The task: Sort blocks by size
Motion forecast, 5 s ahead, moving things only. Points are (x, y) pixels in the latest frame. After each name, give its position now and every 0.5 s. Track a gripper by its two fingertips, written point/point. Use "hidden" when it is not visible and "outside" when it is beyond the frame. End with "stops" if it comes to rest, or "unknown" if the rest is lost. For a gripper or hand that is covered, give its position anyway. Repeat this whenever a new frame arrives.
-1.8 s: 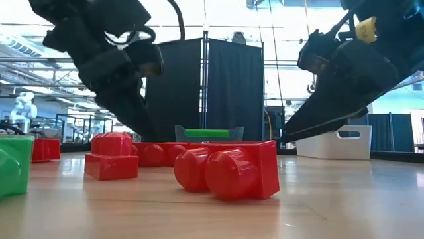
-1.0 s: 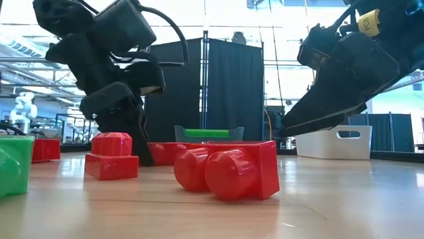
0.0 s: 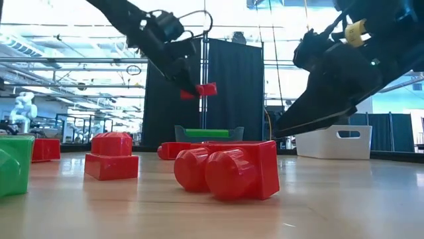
red three-stud block: (199, 91) (205, 113) (207, 122) (208, 127) stops
red two-stud block: (179, 151) (179, 151) (179, 151) (179, 151) (179, 151) (179, 151) (179, 151) (181, 151) (181, 151) (181, 152) (190, 146)
robot's left gripper: (196, 95)/(198, 95) (202, 116)/(205, 118) (203, 125)/(205, 127) (205, 129)/(207, 132) (197, 107)/(201, 110) (187, 87)/(190, 83) (165, 136)/(168, 135) (164, 151)/(169, 155) (184, 152)/(187, 154) (190, 140)/(192, 141) (184, 126)/(187, 125)
robot's right gripper: (274, 127)/(274, 135) (260, 131)/(265, 135) (262, 139)/(267, 141) (263, 139)/(268, 142) (255, 132)/(258, 137) (207, 111)/(213, 113) (185, 137)/(189, 132) (187, 142)/(191, 137) (200, 158)/(200, 151) (189, 155)/(190, 152) (182, 161)/(184, 159)

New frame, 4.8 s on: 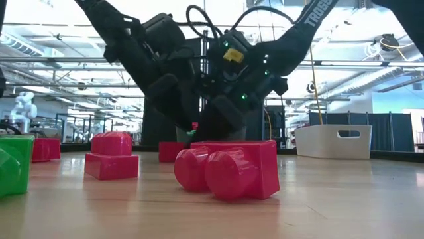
red two-stud block: (180, 152) (206, 138) (231, 123) (257, 109) (372, 54) hidden hidden hidden hidden hidden hidden
robot's left gripper: (189, 131)/(191, 131) (180, 107)/(184, 104) (161, 90)/(165, 86) (162, 78)/(163, 69) (172, 89)/(174, 81) (185, 96)/(189, 87) (183, 84)/(181, 70) (181, 80)/(179, 66) (181, 81)/(180, 67) (183, 131)/(178, 131) (190, 143)/(183, 140)
robot's right gripper: (181, 152)/(182, 150) (181, 160)/(183, 159) (191, 157)/(192, 157) (264, 115)/(257, 120) (389, 55)/(369, 70) outside outside outside outside outside/(360, 36) (272, 65)/(272, 96)

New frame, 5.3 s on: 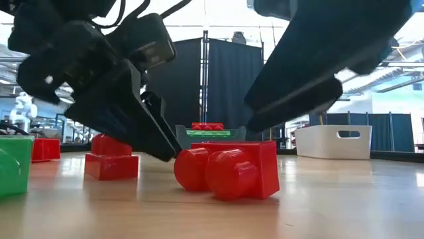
red two-stud block: (228, 170) (231, 162) (231, 159) (240, 132) (349, 69) (423, 50) hidden hidden hidden hidden hidden
robot's left gripper: (182, 157)/(170, 157) (183, 150)/(168, 142) (185, 148)/(170, 139) (186, 147)/(174, 139) (182, 151)/(169, 148) (167, 117)/(158, 101) (158, 120)/(143, 104) (150, 126)/(129, 112) (144, 129)/(115, 116) (113, 127)/(65, 128) (123, 163)/(69, 182)
robot's right gripper: (247, 107)/(249, 128) (226, 138)/(233, 155) (231, 173)/(235, 178) (240, 161)/(240, 164) (364, 85)/(355, 93) outside outside outside outside outside outside

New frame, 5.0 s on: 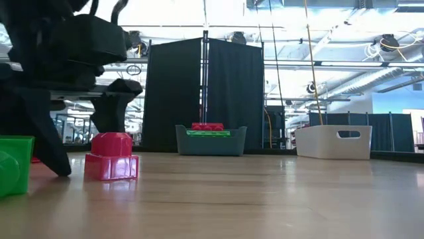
red two-stud block: (111, 157) (111, 157) (125, 156) (121, 154) (120, 155) (115, 155) (140, 133) (172, 105) (175, 96) (233, 93) (345, 61)
robot's left gripper: (123, 163)/(69, 182) (131, 165)/(91, 176) (154, 147)/(138, 147) (140, 154)/(121, 157) (128, 167)/(83, 179) (116, 171)/(95, 176) (145, 153)/(134, 154) (173, 123)/(165, 120) (177, 117)/(169, 113) (175, 94)/(162, 73) (92, 106)/(89, 97)
robot's right gripper: outside outside (365, 23)/(350, 38) (317, 81)/(310, 85) (230, 54)/(237, 64) (184, 111)/(196, 115) (169, 93)/(181, 103) (166, 92)/(184, 104) (173, 98)/(179, 104) (215, 84)/(217, 92) (342, 56)/(335, 66)

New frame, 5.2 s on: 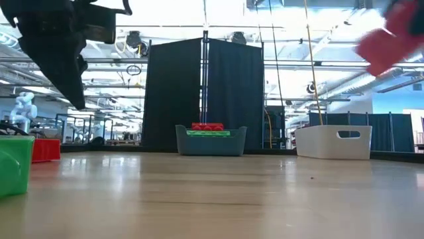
red two-stud block: (41, 150) (41, 150) (41, 150) (41, 150) (41, 150) (41, 150) (41, 150) (56, 139) (105, 90) (149, 62) (184, 67)
robot's left gripper: (82, 109)/(79, 103) (75, 112)/(70, 108) (64, 115)/(60, 113) (58, 116)/(55, 114) (47, 117)/(44, 115) (33, 126)/(41, 130) (13, 159)/(21, 163) (37, 162)/(39, 164) (129, 113)/(126, 106) (139, 108)/(130, 92) (181, 139)/(171, 120)
robot's right gripper: (406, 35)/(393, 48) outside outside outside outside outside outside outside outside/(401, 34) (321, 48)/(290, 37) (275, 83)/(246, 74)

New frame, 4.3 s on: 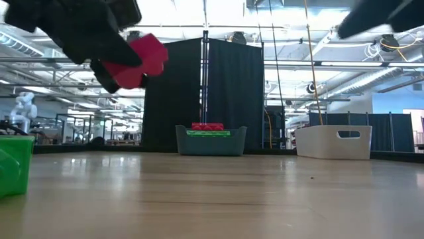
red two-stud block: (134, 60) (170, 65) (205, 70) (240, 75) (239, 73) (259, 89) hidden hidden hidden hidden hidden
robot's left gripper: (147, 83)/(139, 68) (153, 139)/(142, 123) (214, 125)/(203, 102) (252, 109)/(243, 84) (253, 100)/(244, 73) (246, 117)/(231, 75) (190, 150)/(185, 126) (120, 104)/(111, 81) (65, 101)/(50, 91) (51, 109)/(28, 101) (33, 113)/(6, 111)
robot's right gripper: (387, 28)/(342, 37) (288, 73)/(260, 67) (259, 93)/(234, 80) (259, 76)/(229, 68) (252, 74)/(232, 69) (262, 88)/(242, 81) (332, 64)/(312, 63) outside outside outside outside

